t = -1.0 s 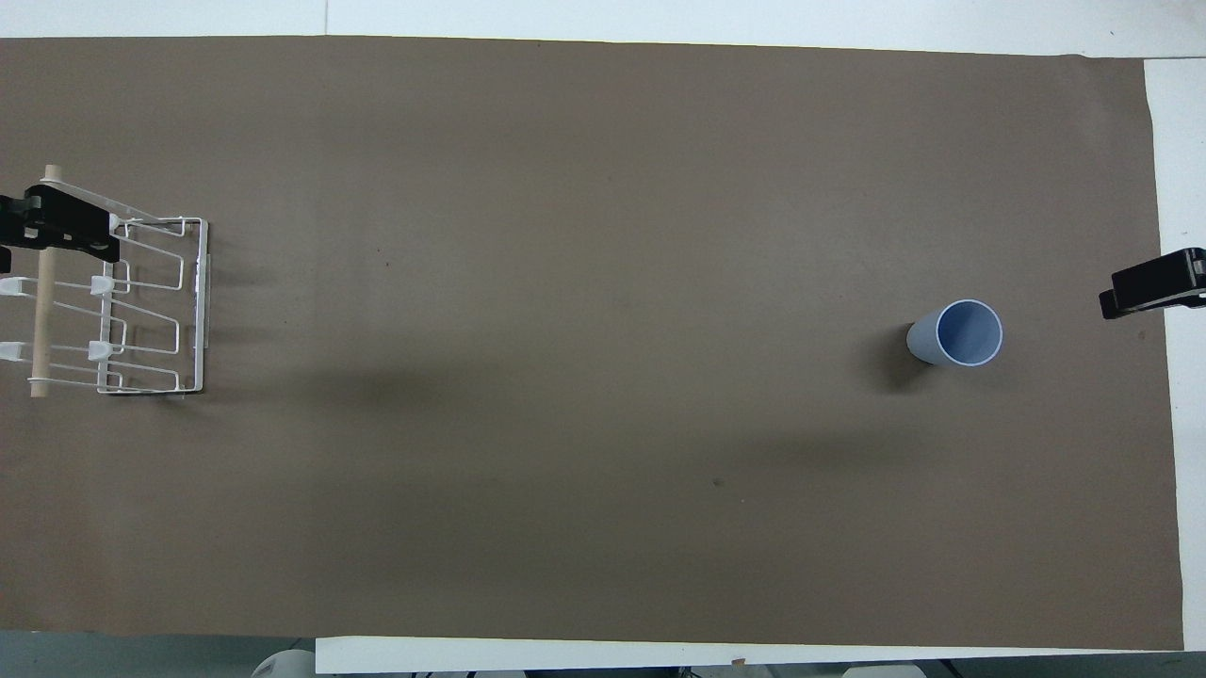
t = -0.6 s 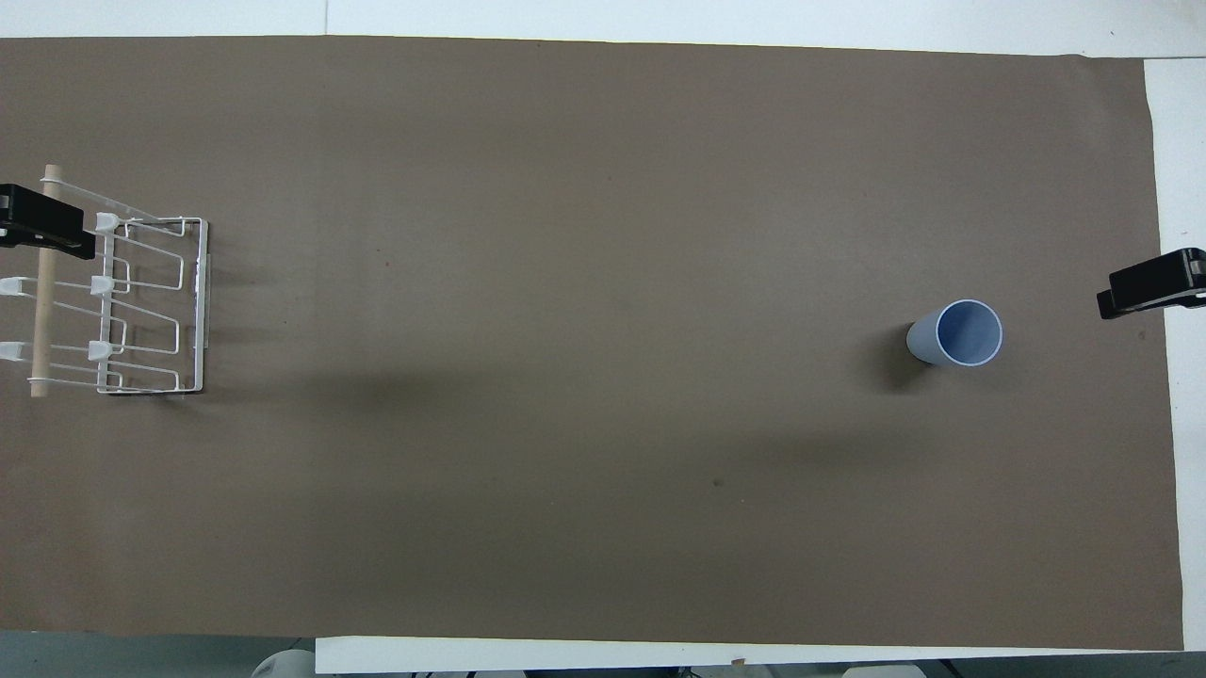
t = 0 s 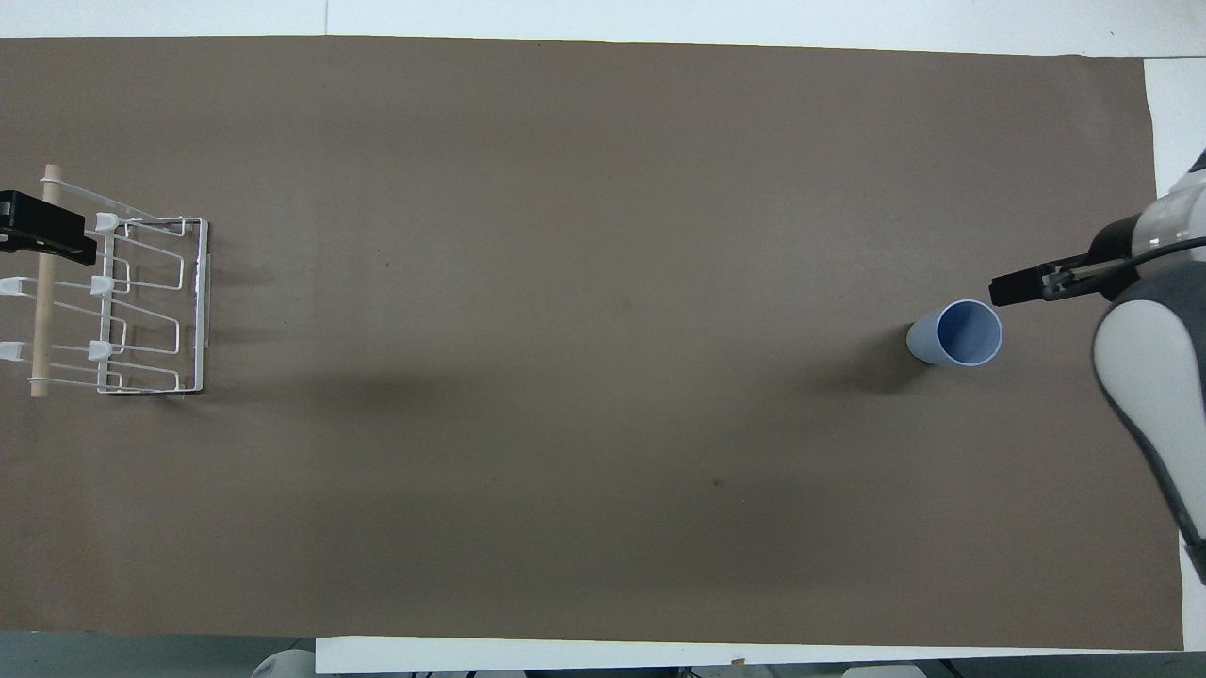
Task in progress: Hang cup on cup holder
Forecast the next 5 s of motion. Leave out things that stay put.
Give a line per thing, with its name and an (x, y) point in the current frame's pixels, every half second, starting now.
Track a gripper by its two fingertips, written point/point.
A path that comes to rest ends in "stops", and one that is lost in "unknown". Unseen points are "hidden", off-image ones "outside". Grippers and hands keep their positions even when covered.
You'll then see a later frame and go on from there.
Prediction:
blue plastic cup: (955, 333) (955, 333) (954, 333) (941, 330) (754, 277) (509, 284) (445, 319) (444, 322) (441, 325) (437, 328) (398, 323)
robot's left gripper: (81, 251)/outside (82, 253)/outside (85, 255)/outside (92, 244)/outside (220, 216)/(179, 307) (370, 227)/(364, 318) (419, 247)/(414, 335) (451, 280)/(442, 366) (448, 287)/(439, 373) (440, 302)/(429, 377) (406, 297)/(394, 366)
robot's right gripper: (1075, 279)/(993, 294) (1031, 303)/(965, 322) (991, 323)/(949, 339) (960, 324)/(957, 325) (757, 284)/(755, 283) (521, 307)/(519, 305) (465, 339)/(463, 337) (459, 340)/(456, 338) (454, 342)/(450, 340) (453, 346)/(439, 336) (483, 302)/(448, 273)

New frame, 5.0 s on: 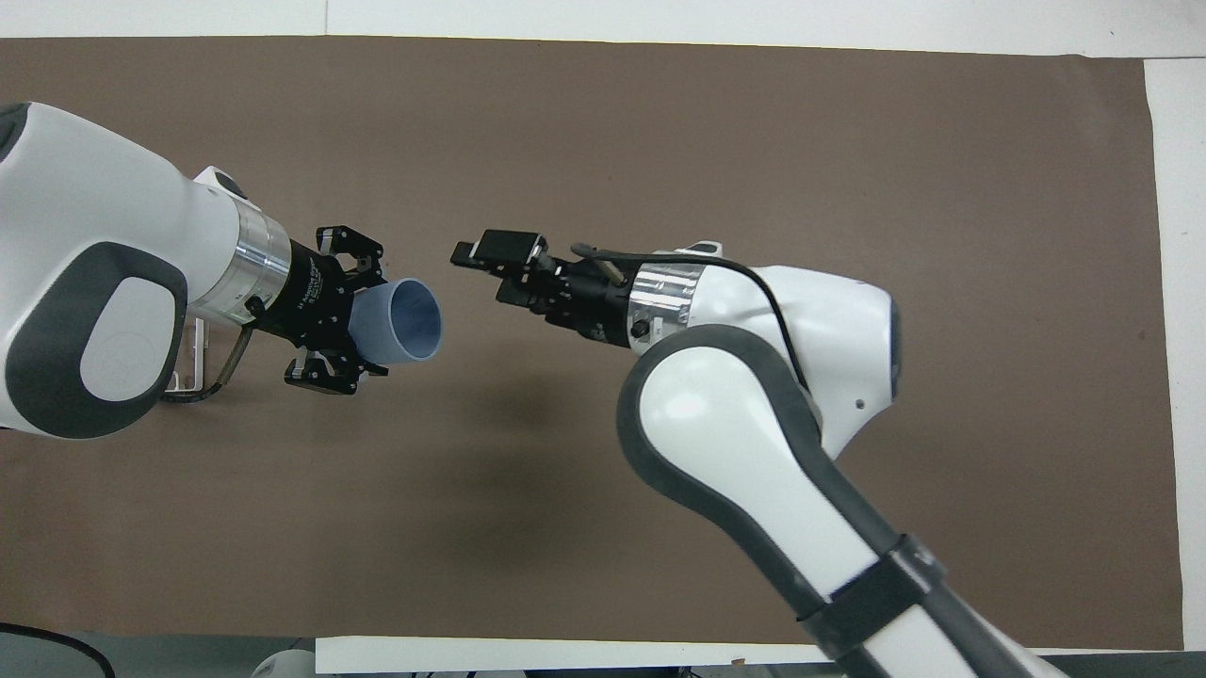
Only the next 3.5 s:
blue plastic cup: (394, 322) (189, 308) (58, 228) (73, 203) (95, 212) (143, 239) stops
robot's left gripper: (397, 296)/(385, 365) (190, 278)/(165, 344) (64, 207)/(40, 271) (64, 177)/(48, 240) (72, 174)/(55, 247) (21, 162)/(14, 244) outside (21, 219)/outside
robot's right gripper: (492, 292)/(454, 260) (764, 205)/(706, 179) (1079, 266)/(994, 259) outside/(1106, 327) (1189, 312)/(1081, 316) outside/(1112, 315) stops

